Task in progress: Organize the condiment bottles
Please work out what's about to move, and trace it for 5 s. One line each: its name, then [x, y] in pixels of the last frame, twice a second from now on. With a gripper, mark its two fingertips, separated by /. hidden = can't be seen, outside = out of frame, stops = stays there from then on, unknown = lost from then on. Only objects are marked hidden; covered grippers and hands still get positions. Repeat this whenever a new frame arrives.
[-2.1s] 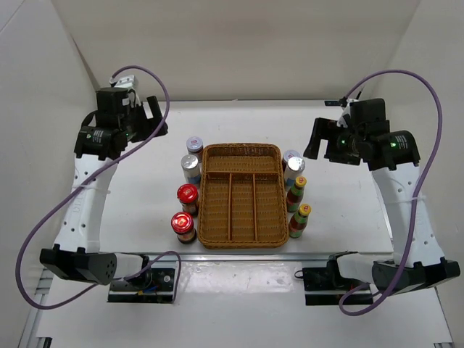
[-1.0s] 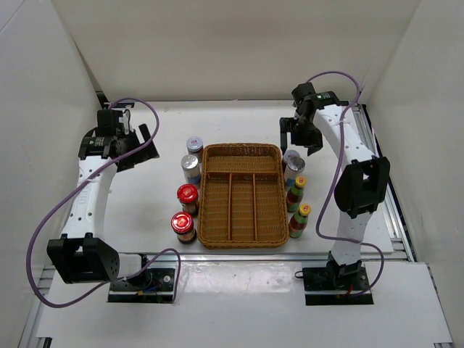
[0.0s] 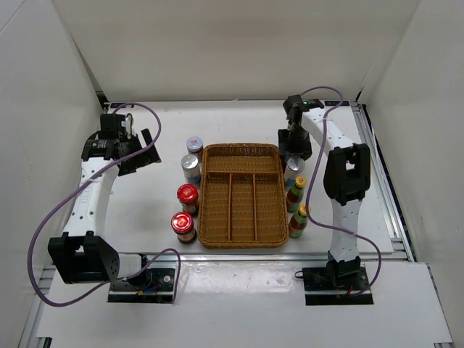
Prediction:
small white-lidded jar: [290, 161] [289, 154] [270, 151] [267, 160] stops
small white-lidded jar: [195, 148] [195, 148] [195, 148] [195, 148] [195, 148] [195, 148] [194, 148] [197, 142] [215, 129] [225, 159] [224, 159]
robot's left gripper: [136, 169]/[159, 160] [137, 169]/[160, 160] [137, 170]/[160, 160] [139, 168]/[162, 159] [171, 144]/[192, 139] [176, 149]/[198, 148] [181, 147]/[201, 147] [180, 143]/[197, 143] [210, 125]/[227, 127] [216, 155]/[232, 158] [207, 144]/[230, 148]
robot's right gripper: [284, 164]/[300, 164] [283, 153]/[299, 151] [262, 149]/[278, 147] [257, 161]/[279, 159] [257, 140]/[282, 138] [268, 145]/[296, 142] [279, 153]/[307, 149] [282, 157]/[310, 152] [283, 162]/[311, 157] [285, 165]/[313, 161] [287, 170]/[314, 169]

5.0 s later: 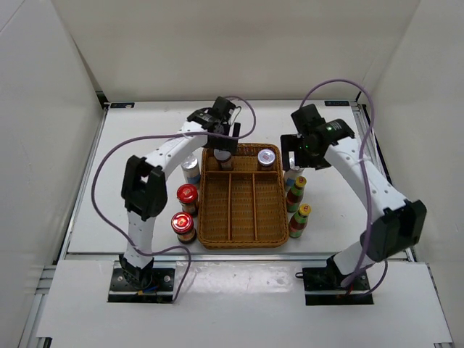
silver-capped shaker with blue label: [294, 172] [294, 172] [289, 168] [275, 157] [270, 184] [268, 185] [268, 185] [268, 185] [268, 185] [268, 185] hidden
silver-capped shaker with blue label: [191, 170] [191, 170] [191, 170] [191, 170] [191, 170] [191, 170] [191, 170] [193, 165] [222, 136] [264, 202] [271, 205]
robot's left gripper: [208, 147]/[230, 151] [168, 126]/[196, 126] [166, 147]/[192, 147] [166, 152]/[192, 151] [164, 151]/[190, 150] [165, 158]/[191, 157] [177, 167]/[201, 166] [183, 162]/[200, 161] [208, 134]/[227, 136] [248, 191]/[265, 201] [264, 198]/[279, 209]
robot's right gripper: [287, 169]/[314, 168] [283, 175]/[307, 175] [289, 164]/[306, 164] [274, 155]/[292, 152] [265, 190]/[280, 184] [257, 188]/[282, 181] [264, 148]/[294, 143] [281, 161]/[312, 154] [292, 165]/[323, 159] [295, 168]/[327, 163] [304, 169]/[338, 165]

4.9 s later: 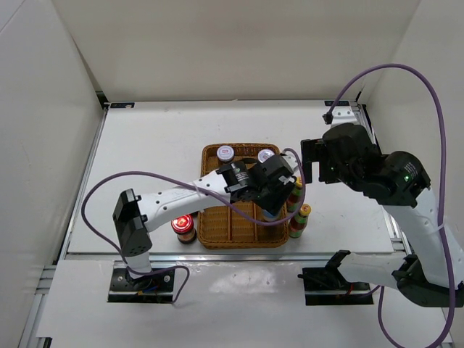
yellow-capped sauce bottle: [299, 221] [299, 221] [299, 221] [299, 221] [299, 221] [302, 218] [297, 193] [279, 179] [253, 175] [242, 177] [240, 181]
robot's left gripper: [263, 197]/[279, 208] [264, 200]/[278, 211] [259, 193]/[281, 207] [232, 149]/[259, 159] [168, 136]/[197, 136] [164, 137]/[192, 138] [153, 138]/[181, 136] [152, 141]/[180, 140] [150, 146]/[178, 145] [147, 149]/[176, 149] [147, 151]/[175, 152]
robot's right gripper: [303, 169]/[336, 164] [308, 177]/[341, 175] [306, 202]/[336, 202] [296, 209]/[319, 210] [299, 209]/[310, 210] [303, 210]/[313, 211] [299, 180]/[311, 180] [280, 159]/[291, 157] [248, 154]/[258, 152] [236, 162]/[246, 158] [232, 169]/[247, 164]

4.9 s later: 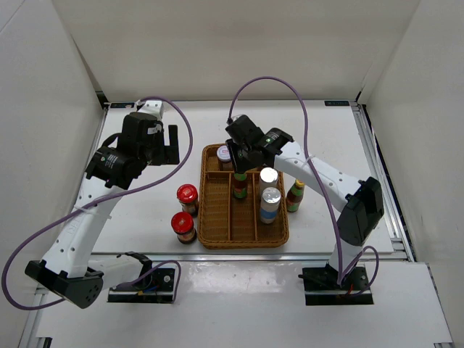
yellow-capped sauce bottle: [295, 194] [295, 194] [295, 194] [295, 194] [299, 188] [304, 181] [273, 188] [251, 201] [245, 208] stops
robot's left gripper: [147, 151]/[175, 152] [146, 154]/[175, 154] [150, 159]/[178, 159] [151, 160]/[179, 159] [151, 160]/[178, 160] [151, 161]/[178, 161] [151, 162]/[178, 162] [152, 162]/[179, 162] [154, 167]/[181, 167] [168, 186]/[192, 185] [176, 190]/[200, 190]
robot's right gripper: [235, 168]/[244, 165] [239, 148]/[266, 141] [287, 182]/[315, 182] [291, 182]/[315, 184] [296, 182]/[306, 183] [305, 166]/[316, 167] [277, 150]/[288, 148] [244, 192]/[253, 187] [241, 200]/[250, 196] [227, 197]/[253, 185] [233, 184]/[260, 174]

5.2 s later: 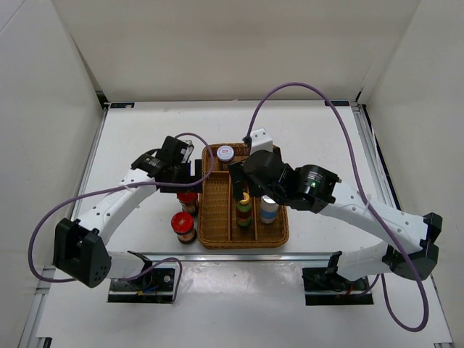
red-lidded jar: [188, 199] [187, 198] [190, 179] [202, 171] [213, 176] [217, 183] stops
robot's left gripper: [178, 191]/[201, 191] [179, 189]/[197, 190] [178, 167]/[197, 168] [194, 161]/[212, 161] [205, 165]/[223, 166] [204, 169]/[227, 170] [178, 159]/[204, 160] [173, 207]/[198, 204] [175, 218]/[199, 213] [176, 224]/[199, 217] [178, 231]/[199, 225]
robot's right gripper: [234, 184]/[262, 175] [241, 183]/[269, 174] [245, 184]/[274, 175] [251, 184]/[281, 176] [258, 186]/[287, 178] [261, 187]/[291, 180] [261, 187]/[291, 180] [258, 190]/[287, 181] stops

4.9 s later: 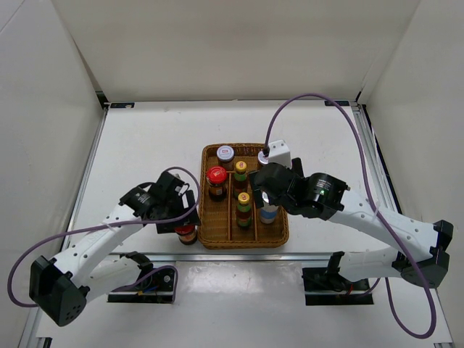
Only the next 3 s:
red-lidded jar: [186, 229] [183, 226] [205, 209] [216, 203] stops
robot's left gripper: [177, 230]/[200, 223] [174, 226]/[196, 222] [197, 200]/[219, 199] [209, 207]/[230, 207] [207, 208]/[232, 207] [186, 161]/[213, 159] [139, 162]/[168, 156]
robot's right gripper: [258, 192]/[287, 184] [258, 191]/[286, 183] [259, 190]/[288, 182] [273, 189]/[302, 182] [272, 190]/[302, 183] [276, 189]/[306, 181] [286, 185]/[317, 177]

